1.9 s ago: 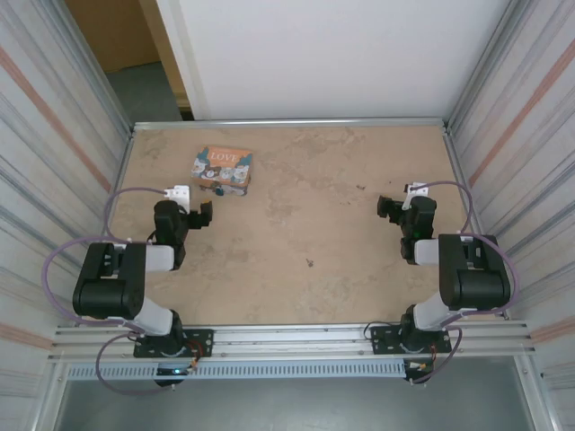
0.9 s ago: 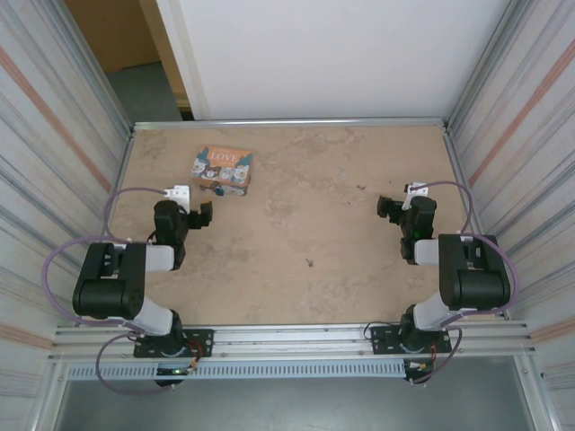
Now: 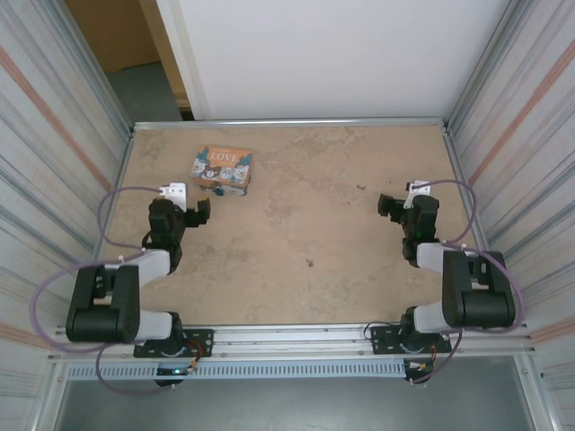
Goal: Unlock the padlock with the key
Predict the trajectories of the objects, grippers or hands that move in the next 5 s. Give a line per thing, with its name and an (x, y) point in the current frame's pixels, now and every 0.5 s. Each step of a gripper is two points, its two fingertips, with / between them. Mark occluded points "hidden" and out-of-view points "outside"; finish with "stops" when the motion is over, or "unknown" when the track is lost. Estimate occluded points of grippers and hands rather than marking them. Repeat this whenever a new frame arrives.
orange LOVE tin box: (222, 171) (222, 171) (222, 171) (222, 171) (222, 171) (245, 176) (282, 192) (303, 203) stops
small blue padlock: (218, 190) (218, 190) (218, 190) (218, 190) (218, 190) (237, 195) (272, 213) (294, 224) stops
robot's left gripper: (172, 197)/(203, 198) (150, 165)/(182, 158) (176, 157)/(201, 148) (188, 158)/(206, 149) (197, 165)/(209, 159) (220, 166)/(231, 164) (256, 181)/(265, 180) (275, 192)/(286, 191) (247, 194)/(263, 193) (226, 215)/(244, 212) (222, 217)/(240, 214)
robot's right gripper: (387, 195)/(418, 198) (384, 189)/(413, 194) (358, 213)/(382, 215) (357, 219)/(382, 222) (356, 220)/(381, 223) (355, 223)/(380, 226) (355, 233)/(378, 238) (333, 254)/(353, 255) (309, 258)/(321, 256) (308, 260)/(314, 259) (310, 261)/(316, 260)

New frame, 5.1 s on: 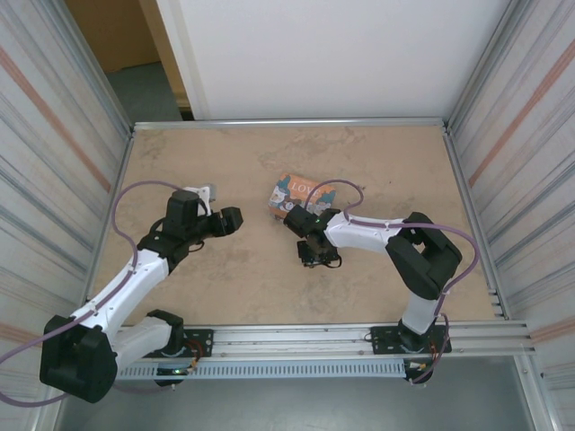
small metal key: (310, 263) hidden hidden hidden hidden hidden hidden (299, 242) (298, 245) (298, 244) (298, 231)
robot's left gripper: (222, 217)/(240, 215) (222, 218)/(240, 215) (222, 218)/(240, 215) (222, 219)/(240, 216) (221, 219)/(240, 216) (219, 218)/(238, 214) (235, 220)/(249, 217) (267, 221)/(275, 223) (288, 232)/(293, 234) (299, 238)/(302, 239) (302, 233)/(302, 233)
robot's right gripper: (310, 261)/(318, 260) (309, 261)/(318, 259) (310, 266)/(318, 261) (309, 268)/(315, 263) (312, 266)/(313, 265) (315, 257)/(315, 257) (302, 238)/(302, 238) (301, 250)/(301, 250) (301, 253)/(301, 252) (300, 251)/(300, 251) (303, 249)/(304, 235)

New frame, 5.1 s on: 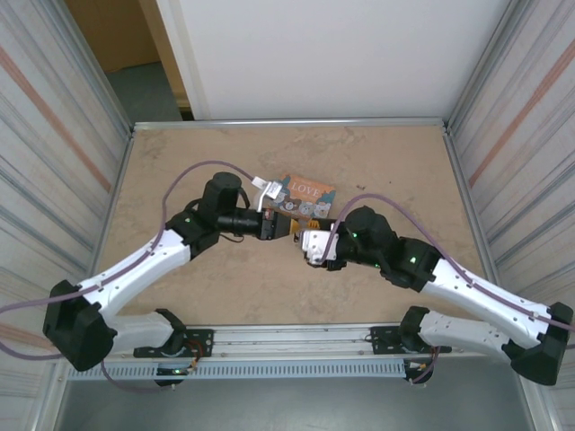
small metal key: (297, 228) (292, 219) (287, 211) (285, 208) (286, 209) (286, 210) (300, 214) (306, 212) (304, 207) stops
robot's left gripper: (298, 228)/(298, 228) (285, 201)/(285, 201) (286, 193)/(286, 193) (286, 193)/(286, 193) (286, 193)/(286, 193) (283, 193)/(285, 196) (252, 198)/(267, 208) (248, 228)/(267, 234) (256, 226)/(275, 228) (264, 229)/(282, 231) (281, 225)/(295, 227)
robot's right gripper: (305, 249)/(308, 227) (317, 203)/(331, 190) (298, 212)/(302, 204) (287, 209)/(290, 204) (287, 205)/(288, 203) (289, 206)/(289, 206) (307, 211)/(307, 211) (311, 217)/(312, 217) (306, 207)/(306, 207) stops

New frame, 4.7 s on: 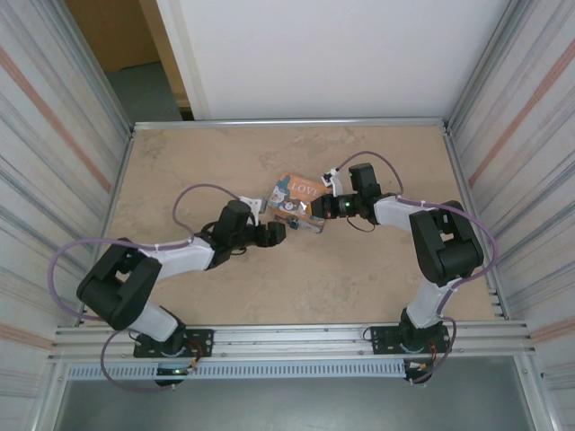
small metal key: (304, 207) (304, 207) (304, 207) (304, 207) (304, 207) (304, 207) (305, 209) (318, 230) (317, 235) (317, 241) (316, 243)
robot's left gripper: (269, 228)/(285, 230) (283, 226)/(296, 228) (287, 225)/(298, 226) (290, 223)/(299, 224) (292, 223)/(300, 224) (297, 225)/(304, 226) (297, 225)/(302, 225) (300, 227)/(305, 226) (302, 231)/(307, 230) stops
robot's right gripper: (306, 210)/(306, 210) (306, 210)/(306, 210) (306, 210)/(306, 210) (306, 210)/(306, 210) (306, 210)/(306, 210) (306, 210)/(306, 210) (308, 212)/(309, 212) (322, 230)/(322, 230) (326, 261)/(326, 261) (322, 252)/(322, 252) (319, 251)/(319, 251)

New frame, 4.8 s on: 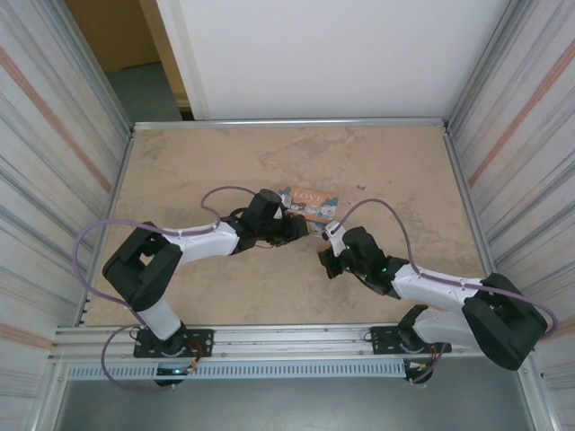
small metal key: (316, 244) (315, 240) (314, 237) (312, 233) (311, 232) (311, 230) (310, 227) (308, 225) (308, 232) (307, 237) (304, 240)
robot's left gripper: (304, 233)/(308, 232) (304, 234)/(309, 232) (305, 234)/(309, 232) (305, 234)/(309, 232) (305, 234)/(309, 232) (305, 233)/(309, 232) (306, 231)/(310, 228) (306, 226)/(310, 224) (304, 232)/(308, 230) (303, 240)/(307, 237) (290, 233)/(299, 227)
robot's right gripper: (319, 251)/(319, 251) (318, 248)/(318, 248) (318, 240)/(318, 240) (317, 241)/(317, 241) (316, 240)/(316, 240) (315, 238)/(315, 238) (313, 234)/(313, 234) (311, 228)/(311, 228) (309, 234)/(309, 234) (310, 242)/(310, 242) (308, 243)/(308, 243)

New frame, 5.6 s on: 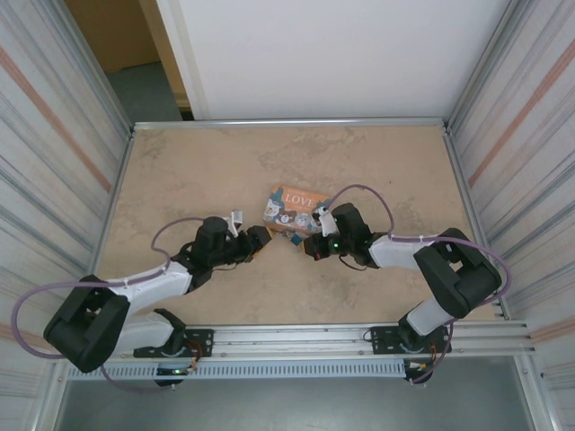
orange LOVE tin box: (296, 213) (290, 215) (286, 216) (286, 216) (287, 215) (290, 216) (292, 218) (293, 221) (294, 224) stops
small metal key: (301, 243) (293, 246) (290, 247) (289, 248) (289, 248) (290, 250) (292, 253) (293, 254) (295, 256) hidden hidden
robot's left gripper: (267, 244)/(274, 237) (271, 244)/(275, 236) (278, 246)/(281, 240) (283, 247)/(285, 242) (286, 243)/(287, 240) (290, 242)/(291, 240) (292, 242)/(293, 241) (290, 247)/(291, 245) (292, 250)/(293, 248) stops
robot's right gripper: (302, 245)/(302, 245) (294, 246)/(294, 246) (292, 249)/(292, 249) (291, 250)/(292, 250) (289, 250)/(289, 250) (289, 249)/(295, 250) (294, 242)/(305, 236) (298, 263)/(305, 246) (302, 275)/(305, 257) (298, 266)/(301, 252) (296, 266)/(298, 255)

